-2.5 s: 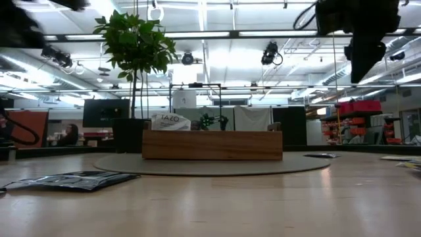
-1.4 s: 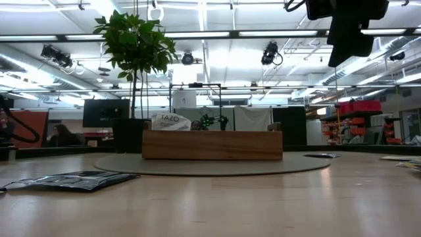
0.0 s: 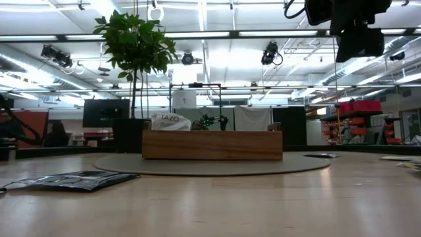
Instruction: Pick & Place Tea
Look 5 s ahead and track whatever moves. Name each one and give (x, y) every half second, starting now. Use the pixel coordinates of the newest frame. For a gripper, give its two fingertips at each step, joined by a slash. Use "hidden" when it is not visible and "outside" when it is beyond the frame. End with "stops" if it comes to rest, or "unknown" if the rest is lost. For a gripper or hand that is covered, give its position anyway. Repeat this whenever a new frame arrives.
glossy black tea packet: (0, 190) (0, 190) (0, 190) (0, 190) (0, 191) (2, 197) (3, 201) stops
robot's right gripper: (334, 34)/(340, 61) (331, 35)/(337, 61) (330, 32)/(334, 59) (328, 30)/(332, 58) (325, 28)/(329, 56) (323, 29)/(326, 57) (323, 29)/(326, 57) (320, 26)/(323, 54) stops

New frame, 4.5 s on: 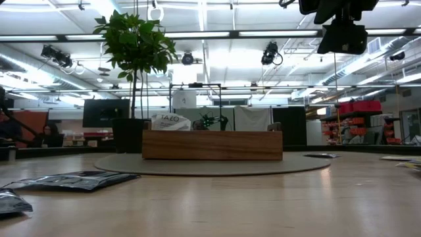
black tea packet with green print: hidden hidden hidden (29, 49) (94, 34) (130, 18) hidden hidden hidden hidden hidden
robot's left gripper: outside outside outside outside (86, 43)/(86, 43) (118, 30)/(118, 30) outside outside outside outside outside
robot's right gripper: (318, 24)/(321, 52) (318, 25)/(320, 53) (310, 24)/(313, 51) (291, 6)/(293, 36) outside/(274, 11) outside outside outside outside outside outside

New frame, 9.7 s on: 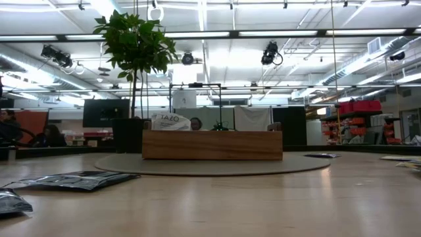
black tea packet with green print: hidden hidden (207, 0) (207, 2) (210, 3) (213, 0) (214, 0) hidden (212, 0) (216, 9) (207, 57)
robot's left gripper: outside outside outside outside outside outside outside outside outside (182, 4)/outside (154, 10)/(160, 0)
robot's right gripper: outside outside outside outside outside outside outside outside outside outside (213, 42)/(213, 42)

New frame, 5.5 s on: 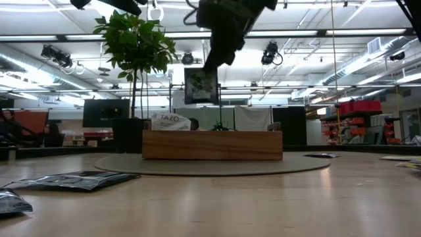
black tea packet with green print: (201, 86) (208, 106) (212, 123) (210, 125) (211, 129) (213, 132) stops
robot's left gripper: (140, 14)/(146, 4) (139, 16)/(145, 6) (139, 16)/(145, 6) (140, 15)/(146, 5) (140, 14)/(147, 5) (141, 14)/(147, 4) (141, 14)/(147, 4) (139, 16)/(145, 7) (127, 21)/(132, 10) (117, 51)/(124, 40) (74, 96)/(81, 77)
robot's right gripper: (206, 71)/(206, 71) (212, 91)/(212, 91) (217, 109)/(217, 109) (214, 109)/(214, 109) (215, 114)/(215, 114) (218, 119)/(218, 119) (217, 119)/(217, 121) (221, 108)/(223, 112) (227, 48)/(230, 57) (229, 15)/(234, 30) outside/(248, 3)

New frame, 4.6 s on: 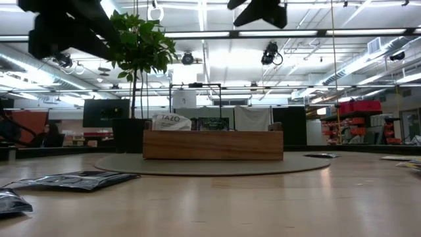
glossy black tea packet: (78, 180) (78, 180) (78, 180) (78, 180) (78, 180) (77, 181) (76, 176) (84, 165) (101, 115) (111, 56) hidden
robot's left gripper: (113, 56)/(119, 42) (64, 109)/(73, 91) (65, 124)/(92, 96) (86, 139)/(111, 128) (74, 155)/(99, 148) (61, 178)/(84, 175) (64, 190)/(72, 192) (80, 185)/(81, 185) (94, 114)/(94, 114) outside outside
robot's right gripper: (231, 9)/(236, 25) outside/(251, 2) outside/(250, 5) outside outside outside outside outside outside outside outside

